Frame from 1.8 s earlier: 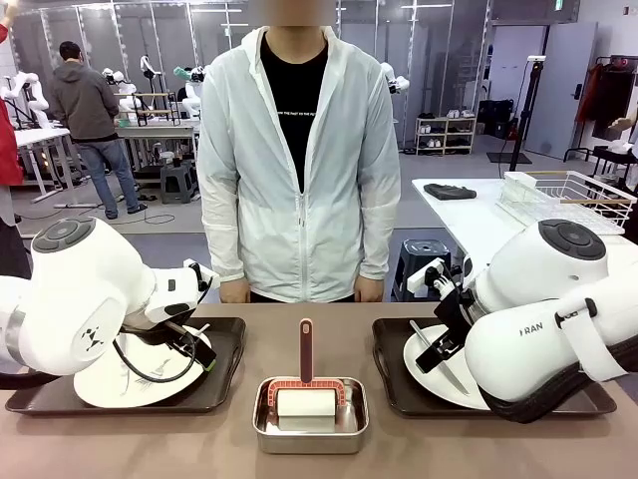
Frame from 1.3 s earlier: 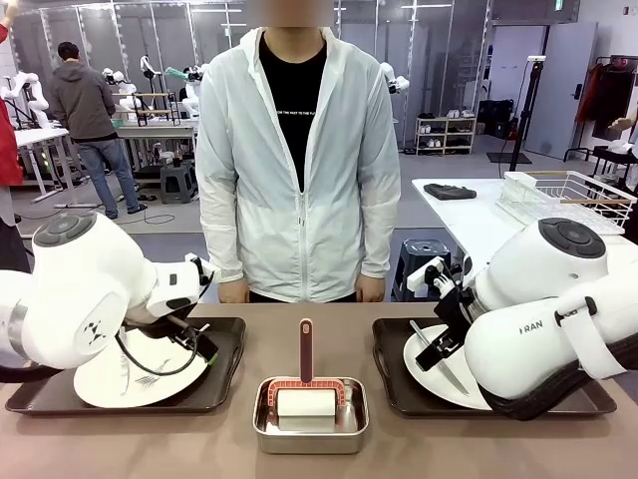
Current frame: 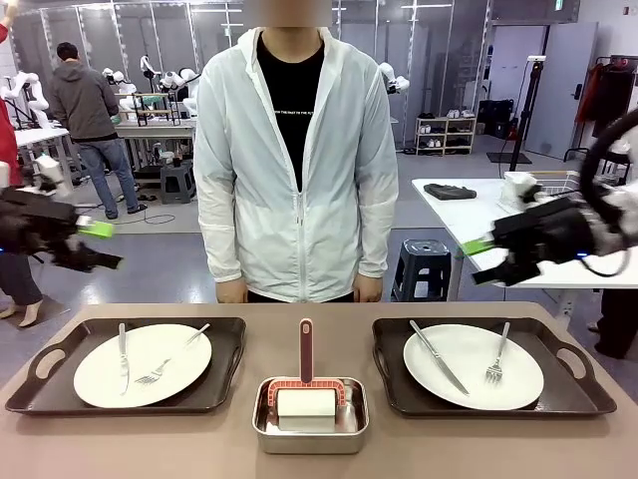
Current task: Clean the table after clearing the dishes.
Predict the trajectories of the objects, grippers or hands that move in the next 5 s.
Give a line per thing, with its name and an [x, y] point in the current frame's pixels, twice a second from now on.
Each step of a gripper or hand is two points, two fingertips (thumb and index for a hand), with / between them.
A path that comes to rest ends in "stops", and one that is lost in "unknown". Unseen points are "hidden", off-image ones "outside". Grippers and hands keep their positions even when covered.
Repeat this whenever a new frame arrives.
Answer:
dark brown tray: [136, 365] [136, 365] [136, 365] [159, 350] [183, 335] [206, 319] [339, 263] [436, 223] [465, 218] [477, 217] [482, 216]
white plate: [143, 365] [143, 365] [143, 365] [166, 350] [190, 334] [213, 318] [343, 260] [436, 220] [460, 214] [474, 213] [479, 213]
silver knife: [124, 359] [124, 359] [124, 359] [145, 345] [167, 331] [188, 317] [330, 262] [433, 222] [460, 217] [473, 216] [479, 216]
silver fork: [172, 355] [172, 355] [172, 355] [193, 341] [214, 327] [235, 312] [355, 256] [438, 215] [456, 209] [469, 209] [475, 209]
hand on the left: [244, 304]/[237, 314] [244, 304]/[237, 315] [243, 304]/[237, 315] [211, 301]/[202, 311] [178, 298]/[166, 306] [146, 294]/[131, 301] [288, 263]/[277, 270] [408, 238]/[398, 245] [461, 231]/[453, 238] [474, 227]/[466, 236] [476, 220]/[470, 229]
hand on the right: [357, 300]/[363, 311] [354, 300]/[361, 309] [352, 299]/[359, 307] [329, 296]/[338, 304] [306, 293]/[316, 300] [283, 290]/[295, 296] [354, 239]/[365, 240] [403, 205]/[412, 203] outside outside [446, 187]/[453, 185]
robot's left gripper: [92, 236]/[105, 265] outside outside outside outside outside outside outside [45, 183]/[52, 195] [179, 270]/[187, 252] [193, 300]/[203, 280]
robot's right gripper: [486, 277]/[481, 246] [616, 285]/[626, 248] outside stops

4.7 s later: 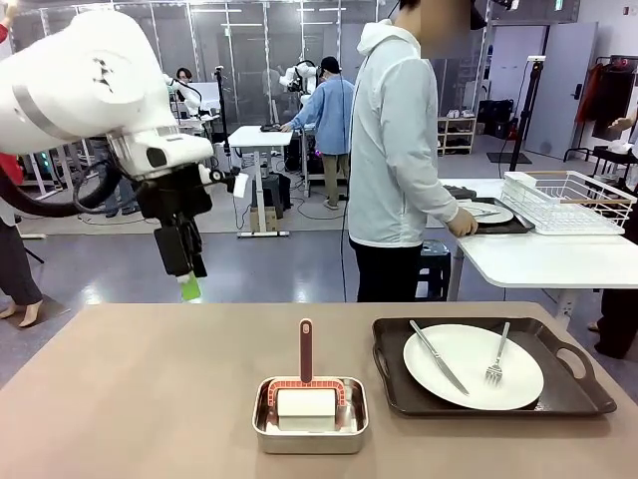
pink lint roller: [306, 382] [306, 382] [306, 382] [306, 382] [306, 382] [306, 382] [306, 383] [306, 385] [306, 386] [301, 375] [279, 318]
silver knife: [478, 216] [480, 216] [480, 216] [478, 211] [478, 177] [478, 155] [475, 150] [474, 153] [502, 160] [521, 180] [523, 183]
dark grey cloth: [450, 192] [450, 192] [450, 192] hidden [476, 162] [491, 149] [489, 150] [480, 163] hidden [447, 168] hidden
hand on the left: [477, 226]/[470, 235] [476, 216]/[470, 225] [478, 215]/[485, 214] [480, 210]/[488, 207] [480, 176]/[476, 184] [478, 157]/[475, 167] [472, 154]/[471, 163] [470, 155]/[469, 164] [501, 159]/[500, 169] [520, 172]/[518, 181] [482, 196]/[479, 201]
hand on the right: outside [446, 187]/[453, 185] outside outside [468, 151]/[475, 155] [477, 140]/[487, 139] [476, 140]/[487, 138] [473, 150]/[483, 152] outside outside outside
robot's left gripper: [190, 297]/[200, 277] [193, 301]/[203, 281] [226, 322]/[237, 300] [282, 329]/[291, 308] [295, 328]/[302, 310] [300, 346]/[305, 329] [302, 367]/[306, 348] [306, 366]/[307, 365] [310, 367]/[311, 364] [309, 366]/[310, 362] [283, 293]/[281, 291]

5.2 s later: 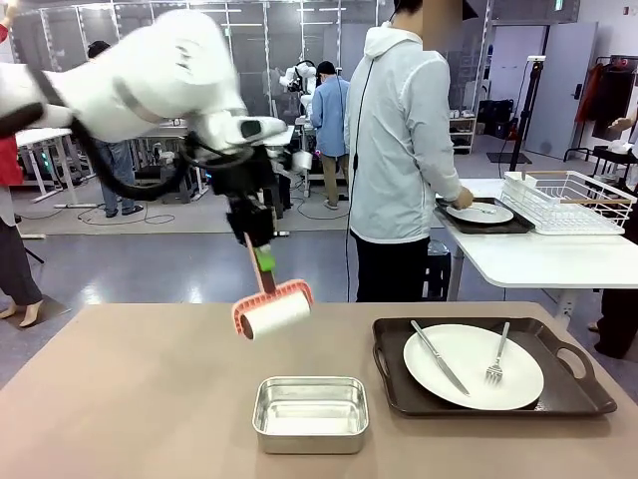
pink lint roller: [270, 295] [234, 317] [240, 300] [231, 321] [222, 341] [212, 361] [168, 362] [115, 362] [89, 361] [70, 339] [56, 295]
silver fork: [476, 209] [476, 209] [476, 200] [476, 187] [477, 175] [477, 163] [475, 160] [473, 156] [496, 149] [517, 154] [522, 175]
dark grey cloth: hidden hidden hidden hidden hidden [477, 168] [480, 163] [480, 159] hidden hidden [449, 168]
hand on the left: [467, 206]/[464, 210] [468, 207]/[463, 213] [478, 196]/[471, 203] [477, 182]/[472, 190] [477, 169]/[473, 177] [476, 156]/[474, 165] [473, 153]/[471, 163] [471, 150]/[470, 160] [496, 146]/[496, 155] [517, 148]/[518, 156] [522, 160]/[522, 166]
robot's left gripper: [261, 263]/[256, 263] [225, 295]/[217, 298] [230, 279]/[223, 281] [208, 291]/[201, 296] [208, 328]/[201, 333] [197, 347]/[191, 353] [165, 350]/[160, 356] [97, 349]/[91, 354] [71, 344]/[63, 347] [55, 323]/[46, 324] [46, 270]/[36, 270]

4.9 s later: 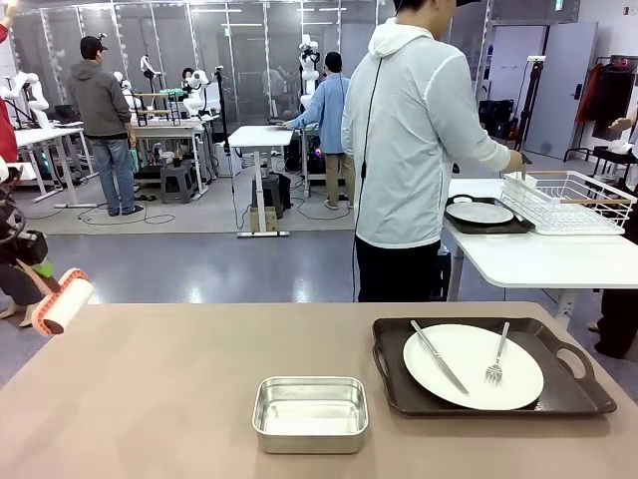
pink lint roller: [56, 295] [57, 298] [57, 300] [103, 288] [199, 285] [271, 312] [310, 349] [313, 365] [310, 377] stops
white plate: [480, 213] [480, 213] [478, 208] [474, 196] [483, 189] [491, 187] [490, 185] [480, 183] [534, 171] [594, 150] [591, 180]
dark grey cloth: [449, 168] hidden [456, 165] [475, 169] [480, 176] [473, 185] [476, 189] [500, 171] [479, 185] [463, 186] [455, 198]
hand on the left: [523, 160]/[521, 168] [500, 190]/[509, 192] [476, 215]/[487, 219] [478, 190]/[491, 195] [482, 174]/[491, 183] [484, 173]/[490, 183] [485, 171]/[492, 181] [480, 169]/[490, 178] [534, 160]/[547, 168] [596, 138]/[600, 148] [603, 153]/[601, 172]
robot's left gripper: [45, 272]/[35, 272] [46, 279]/[36, 279] [46, 279]/[37, 279] [86, 268]/[78, 266] [199, 254]/[196, 246] [306, 314]/[307, 305] [315, 331]/[316, 323] [321, 346]/[320, 339] [317, 358]/[316, 352] stops

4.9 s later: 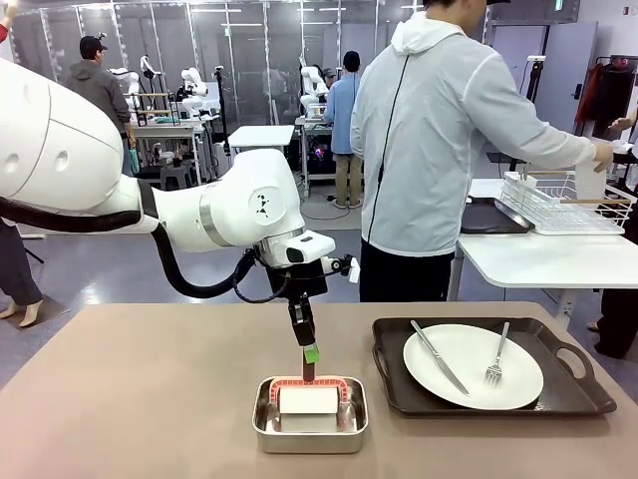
hand on the left: [601, 151]/[597, 170] [596, 172]/[598, 188] [524, 213]/[520, 222] [440, 240]/[426, 248] [435, 241]/[422, 247] [429, 246]/[414, 251] [424, 242]/[411, 248] [376, 250]/[365, 256] [300, 258]/[294, 265] [251, 259]/[247, 266] [289, 279]/[284, 291]
hand on the right: outside outside outside outside outside outside outside outside [381, 251]/[385, 257] [350, 266]/[354, 273] [413, 289]/[421, 295]
robot's left gripper: [315, 362]/[315, 356] [313, 367]/[313, 356] [318, 357]/[318, 343] [312, 351]/[313, 330] [311, 350]/[313, 328] [311, 350]/[313, 329] [277, 266]/[268, 263] [141, 203]/[141, 225] [7, 280]/[15, 304] outside outside

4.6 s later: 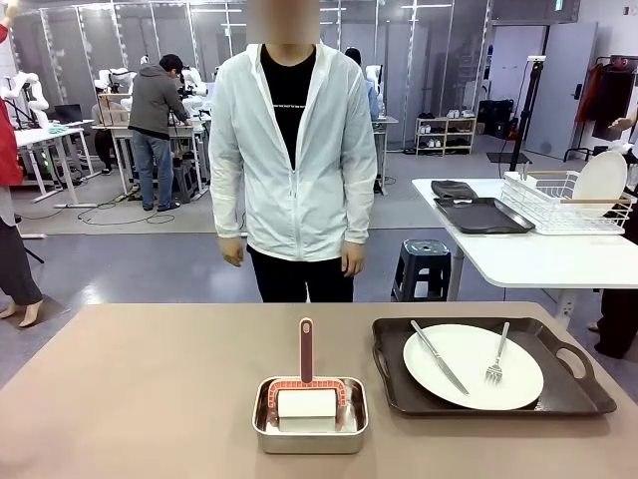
dark brown tray: [485, 366] [485, 366] [485, 366] [453, 342] [412, 312] [386, 277] [436, 232] [471, 208] [479, 213] stops
white plate: [474, 366] [474, 366] [474, 366] [444, 341] [407, 310] [384, 275] [439, 230] [476, 205] [481, 210] stops
silver knife: [440, 358] [440, 358] [440, 358] [415, 336] [385, 308] [369, 277] [429, 233] [472, 208] [479, 212] stops
silver fork: [498, 355] [498, 355] [498, 355] [465, 330] [424, 298] [397, 264] [443, 223] [474, 201] [477, 206] stops
hand on the left: [241, 259]/[238, 266] [301, 284]/[295, 298] [362, 309]/[352, 329] [351, 303]/[343, 320] [323, 288]/[317, 301] [309, 268]/[306, 278] [387, 235]/[382, 243] [447, 217]/[442, 225] [470, 219]/[464, 227] [479, 215]/[474, 223] [480, 207]/[476, 214]
hand on the right: [344, 269]/[348, 276] [430, 294]/[439, 299] [516, 319]/[531, 322] [490, 302]/[504, 303] [437, 273]/[449, 273] [398, 244]/[408, 242] outside outside outside outside outside
robot's right gripper: outside outside outside outside outside [628, 271]/[633, 237] [475, 234]/[460, 221] [386, 280]/[373, 289] [373, 288]/[360, 300] [367, 288]/[356, 301] [321, 317]/[315, 334]

